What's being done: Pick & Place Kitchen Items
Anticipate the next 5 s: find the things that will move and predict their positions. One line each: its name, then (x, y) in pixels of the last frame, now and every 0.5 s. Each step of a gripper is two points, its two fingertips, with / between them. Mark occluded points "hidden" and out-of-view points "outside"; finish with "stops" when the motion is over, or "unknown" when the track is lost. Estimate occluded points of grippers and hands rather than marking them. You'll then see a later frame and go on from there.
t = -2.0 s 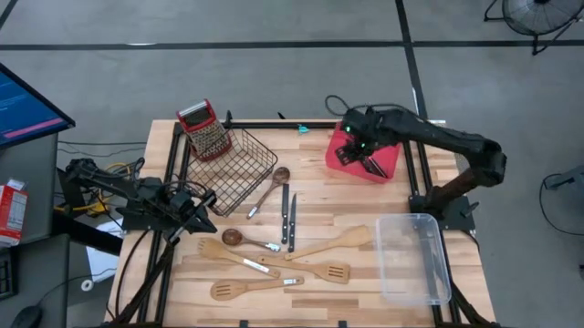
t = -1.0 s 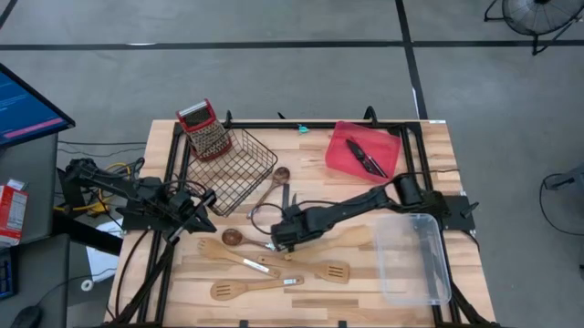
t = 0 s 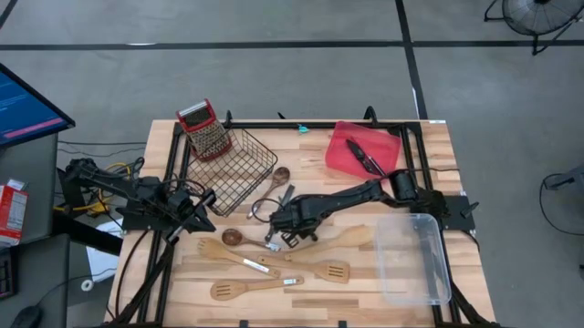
pointed black-handled knife: (300, 219) hidden hidden hidden hidden (376, 192) (373, 171) (371, 147) (374, 103) (390, 63) (396, 52)
robot's right gripper: (307, 229)/(310, 226) (311, 215)/(314, 213) (309, 198)/(312, 196) (303, 172)/(305, 170) (317, 160)/(317, 155) (374, 195)/(369, 187) (414, 234)/(407, 226) (389, 220)/(384, 211) (363, 120)/(367, 115) (385, 83)/(391, 80) (396, 68)/(402, 65)

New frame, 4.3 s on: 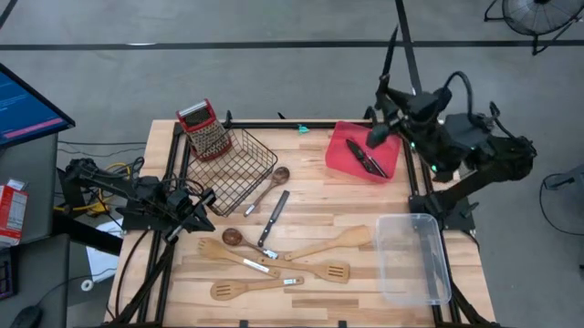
pointed black-handled knife: (387, 68) (396, 51) (396, 54) (383, 94) (354, 153) (306, 166) (362, 200) (350, 202) (323, 108) (342, 140) (351, 157)
robot's right gripper: (379, 92)/(384, 89) (393, 71)/(400, 69) (405, 65)/(411, 63) (392, 115)/(396, 112) (349, 176)/(352, 173) (306, 174)/(305, 172) (370, 199)/(363, 193) (353, 197)/(348, 191) (324, 128)/(327, 126) (359, 157)/(362, 155) (370, 165)/(372, 163)

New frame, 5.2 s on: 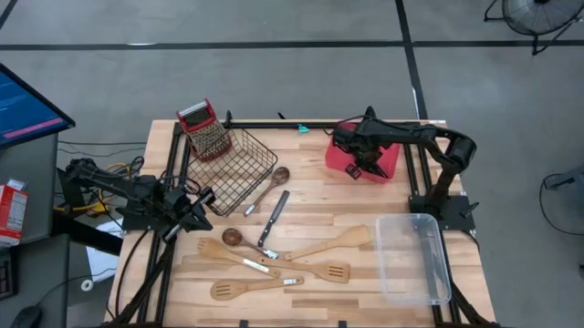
square-tipped black-handled knife: (273, 219) (273, 219) (273, 219) (274, 219) (276, 219) (277, 220) (291, 221) (304, 222) (318, 223) (310, 214) (303, 204)
robot's right gripper: (369, 165)/(372, 162) (365, 165)/(373, 157) (326, 154)/(336, 145) (269, 217)/(273, 203) (259, 235)/(258, 221) (274, 235)/(274, 224) (313, 225)/(313, 215) (307, 227)/(306, 214) (303, 226)/(304, 212) (304, 220)/(304, 216) (290, 203)/(291, 200)

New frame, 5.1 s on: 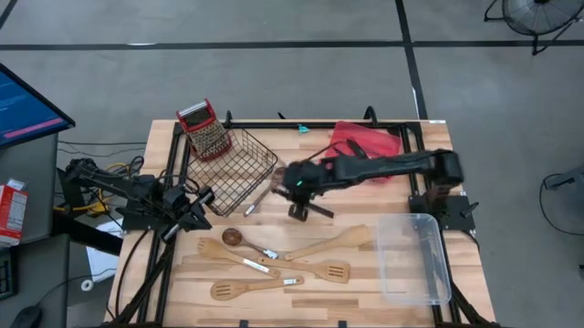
square-tipped black-handled knife: (302, 202) (357, 182) (404, 171) (418, 195) (408, 175) (392, 143) (383, 114) (403, 96) (414, 97) (435, 148) (450, 239)
robot's right gripper: (288, 197)/(289, 193) (322, 147)/(322, 142) (427, 163)/(422, 155) (438, 195)/(433, 186) (370, 179)/(369, 172) (353, 161)/(353, 156) (365, 116)/(364, 113) (381, 98)/(381, 93) (392, 82)/(397, 75) (469, 108)/(461, 99) (452, 255)/(441, 247)

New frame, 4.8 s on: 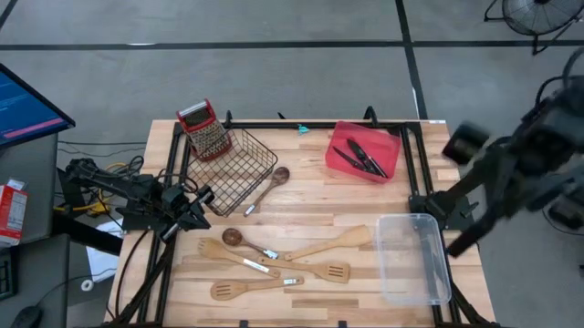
square-tipped black-handled knife: (483, 225) (400, 260) (354, 197) (365, 139) (363, 143) (359, 156) stops
robot's left gripper: (211, 227)/(211, 227) (211, 227)/(211, 227) (211, 227)/(211, 227) (212, 228)/(212, 228) (212, 227)/(211, 228) (211, 227)/(211, 227) (211, 227)/(211, 227) (211, 227)/(211, 227) (211, 227)/(211, 227) (211, 227)/(211, 227) (191, 210)/(191, 210)
robot's right gripper: (498, 217)/(484, 208) (384, 260)/(379, 252) (337, 190)/(338, 184) (342, 115)/(345, 111) (351, 127)/(353, 124) (348, 148)/(351, 145) (349, 150)/(353, 146) (340, 149)/(347, 141) (345, 138)/(351, 130) (361, 185)/(362, 176) (348, 241)/(345, 229)

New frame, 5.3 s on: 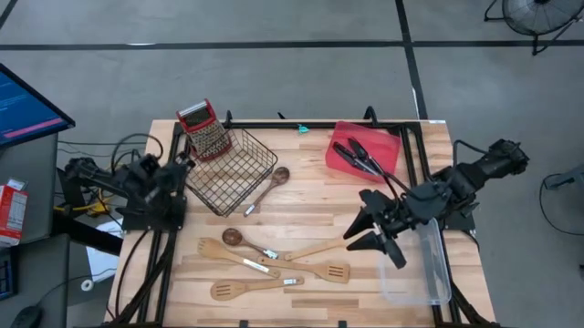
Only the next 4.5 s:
robot's left gripper: (185, 166)/(185, 166) (202, 153)/(202, 153) (279, 191)/(280, 199) (261, 175)/(263, 179) (229, 161)/(232, 170) (227, 159)/(230, 168) (226, 158)/(230, 167) (227, 160)/(229, 166) (228, 164)/(229, 167) (229, 166)/(229, 167)
robot's right gripper: (348, 249)/(344, 238) (356, 256)/(351, 245) (365, 269)/(359, 258) (333, 210)/(336, 203) (289, 187)/(298, 178) (287, 183)/(295, 173) (280, 166)/(287, 157) (283, 160)/(284, 160) (280, 165)/(280, 165) (280, 166)/(280, 166)

